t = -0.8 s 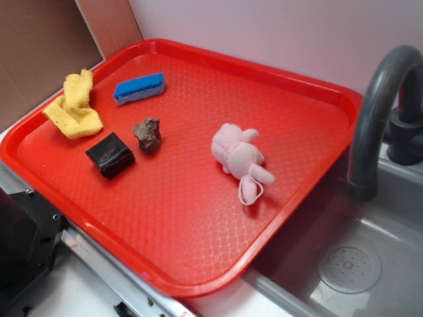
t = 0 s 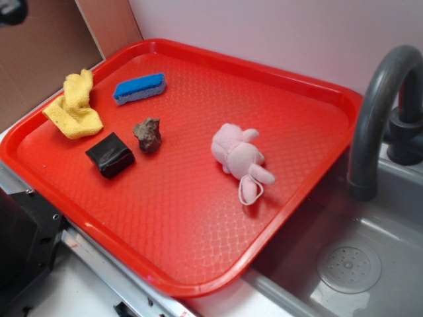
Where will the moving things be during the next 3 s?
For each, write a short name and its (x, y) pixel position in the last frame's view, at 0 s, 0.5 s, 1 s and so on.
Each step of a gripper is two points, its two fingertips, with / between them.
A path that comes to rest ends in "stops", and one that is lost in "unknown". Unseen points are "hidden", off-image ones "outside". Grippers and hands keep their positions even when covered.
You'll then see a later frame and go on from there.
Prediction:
pink plush bunny: (240, 157) (240, 157) (240, 157) (240, 158) (238, 159) (236, 167) (231, 161)
robot's right gripper: outside/(15, 21) (63, 57)/(131, 31) (161, 97)/(222, 70) (205, 138)/(258, 115) (201, 154)/(253, 139) (214, 164)/(257, 157) (219, 163)/(252, 158)

